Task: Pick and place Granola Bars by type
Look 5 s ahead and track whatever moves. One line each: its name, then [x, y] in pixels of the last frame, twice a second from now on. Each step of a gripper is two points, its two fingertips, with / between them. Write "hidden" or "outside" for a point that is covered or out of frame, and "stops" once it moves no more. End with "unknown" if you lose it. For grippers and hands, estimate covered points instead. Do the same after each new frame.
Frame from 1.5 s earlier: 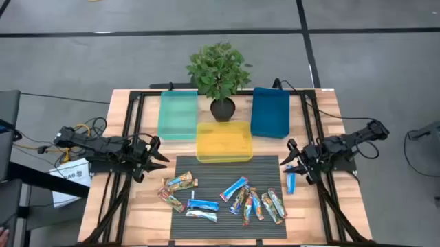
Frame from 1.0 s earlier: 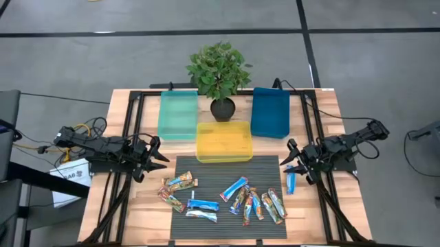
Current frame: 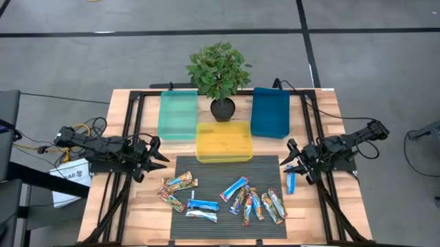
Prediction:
orange granola bar: [177, 179] [177, 179] [177, 179] [177, 179] [177, 179] [177, 179] [177, 179] [177, 179] [179, 180] [182, 178] [195, 167]
robot's left gripper: [169, 162]/[167, 167] [169, 162]/[167, 166] [175, 149]/[175, 153] [190, 159]/[190, 164] [171, 177]/[173, 181] [171, 172]/[173, 176] [174, 173]/[175, 181] [177, 173]/[178, 181] [180, 175]/[180, 181] [183, 177]/[183, 178] [199, 164]/[199, 165]

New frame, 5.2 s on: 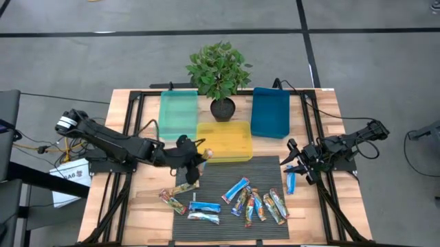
orange granola bar: [202, 162] [209, 153] [216, 144] [220, 137] [213, 136] [206, 138] stops
robot's left gripper: [207, 158]/[207, 158] [214, 153]/[214, 154] [217, 144]/[217, 145] [226, 135]/[227, 136] [217, 134]/[218, 134] [209, 138]/[210, 138] [208, 138]/[211, 139] [207, 138]/[211, 139] [216, 140]/[219, 141] [235, 155]/[235, 158] [232, 166]/[233, 170]

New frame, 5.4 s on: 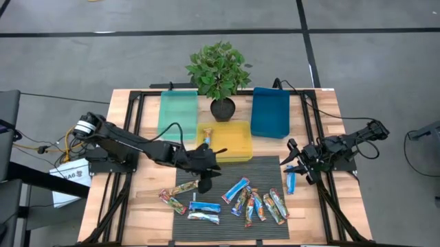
golden brown granola bar: [184, 187] [184, 187] [184, 187] [184, 187] [184, 187] [185, 188] [185, 188] [185, 189] [192, 181] [203, 166] [213, 152]
robot's left gripper: [220, 170]/[220, 174] [186, 174]/[187, 179] [184, 175]/[184, 179] [182, 182]/[182, 186] [181, 182]/[184, 189] [183, 181]/[185, 189] [183, 181]/[186, 189] [185, 186]/[185, 187] [188, 182]/[188, 184] [209, 162]/[209, 164] [216, 152]/[217, 153]

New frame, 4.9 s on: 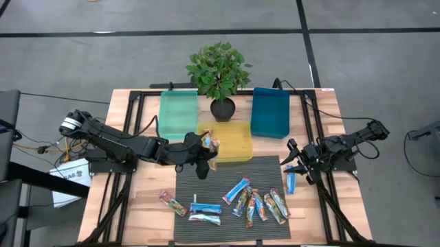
golden brown granola bar: [214, 154] [212, 143] [209, 139] [209, 137] [211, 139] stops
robot's left gripper: [217, 152]/[217, 153] [215, 141]/[215, 141] [210, 127]/[210, 127] [215, 134]/[216, 134] [216, 138]/[217, 138] [216, 137]/[220, 138] [221, 133]/[224, 137] [214, 157]/[214, 164] [187, 184]/[184, 191] [167, 193]/[163, 199] [167, 197]/[163, 202]

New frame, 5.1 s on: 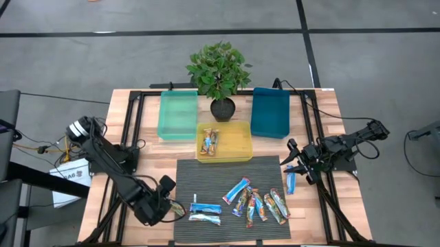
red and green granola bar: [173, 204] [173, 204] [173, 204] [173, 204] [173, 203] [182, 205] [194, 199] [204, 187] [223, 163] [241, 137] [231, 126]
robot's left gripper: [167, 198]/[162, 204] [170, 197]/[163, 205] [172, 197]/[166, 206] [172, 198]/[165, 206] [168, 203]/[166, 205] [176, 209]/[175, 210] [198, 204]/[198, 205] [205, 190]/[205, 191] [224, 171]/[224, 172] [243, 137]/[244, 137] [234, 134]/[234, 134]

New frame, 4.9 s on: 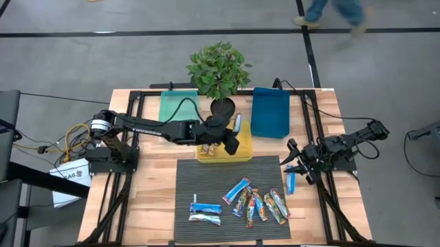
red and green granola bar: [236, 127] [211, 123] [183, 118] hidden [179, 121] [179, 124] [177, 130] stops
robot's left gripper: [236, 133]/[237, 133] [211, 129]/[211, 129] [184, 121]/[184, 121] [179, 120]/[179, 120] [174, 121]/[174, 122] [175, 123]/[175, 124] [175, 126]/[174, 127] [174, 125]/[174, 129] [181, 128]/[181, 133] [188, 161]/[188, 166] [186, 178]/[186, 184]

